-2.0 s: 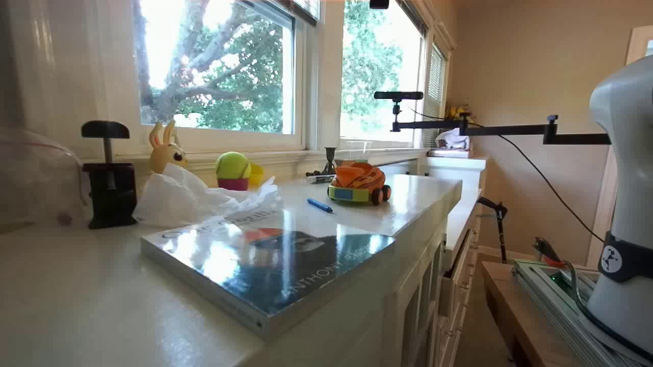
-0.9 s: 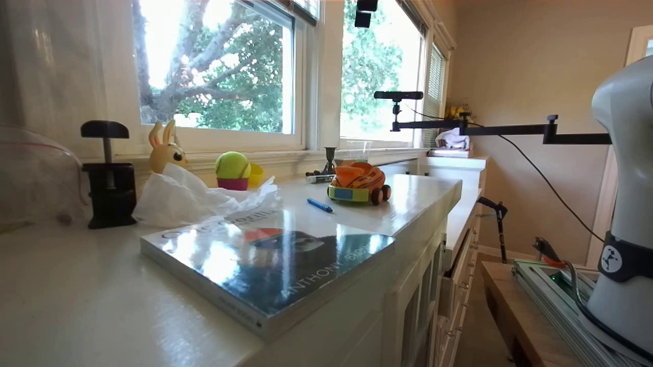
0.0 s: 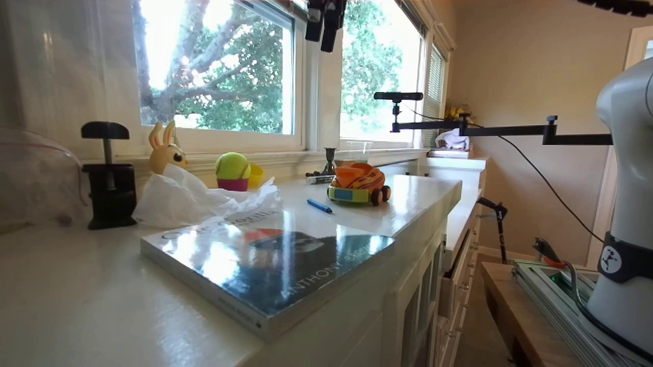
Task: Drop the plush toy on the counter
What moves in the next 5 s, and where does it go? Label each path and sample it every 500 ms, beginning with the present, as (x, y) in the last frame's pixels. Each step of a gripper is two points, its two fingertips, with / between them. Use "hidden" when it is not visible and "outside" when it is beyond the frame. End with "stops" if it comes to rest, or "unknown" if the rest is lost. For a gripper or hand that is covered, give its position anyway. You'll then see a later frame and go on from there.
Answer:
gripper: (326, 52)/(312, 42) (314, 69)/(304, 63) (281, 90)/(272, 82) (264, 111)/(260, 102) (266, 124)/(263, 119) (259, 129)/(259, 130) (242, 136)/(242, 139) (223, 140)/(222, 142) (211, 148)/(211, 152) (196, 150)/(196, 153) (188, 157)/(188, 162)

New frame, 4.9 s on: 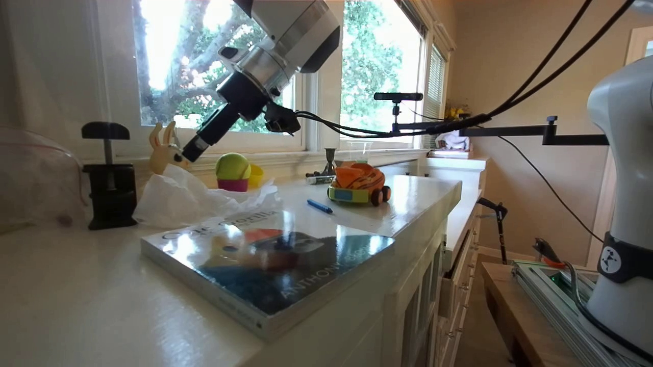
yellow rabbit toy: (166, 169) (166, 169) (163, 167) (151, 155) (152, 123) (183, 82) (227, 70) (284, 85) (340, 100) (331, 119) (312, 131)
gripper: (189, 156)/(189, 162) (179, 158)/(180, 164) (169, 163)/(169, 168) (155, 157)/(154, 160) (140, 122)/(140, 125) (161, 77)/(164, 78) (246, 63)/(255, 62) (317, 90)/(329, 87) (340, 100)/(352, 99) (324, 116)/(335, 117) (302, 127)/(312, 130)

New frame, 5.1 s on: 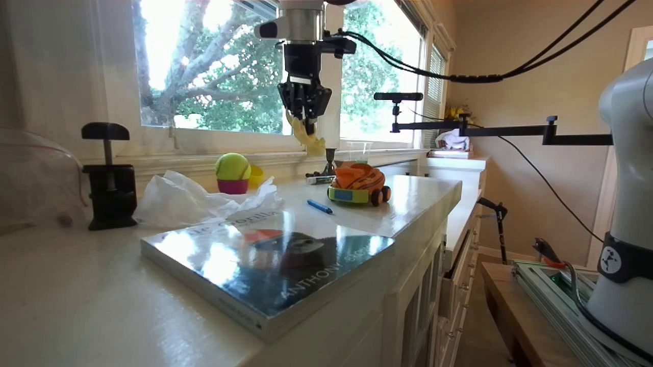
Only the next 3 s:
yellow rabbit toy: (306, 134) (291, 149) (279, 163) (279, 169) (264, 179) stops
gripper: (299, 130)/(309, 133) (277, 142)/(287, 146) (271, 157)/(281, 161) (270, 161)/(282, 166) (264, 158)/(291, 167) (252, 145)/(280, 153) (247, 60)/(259, 58)

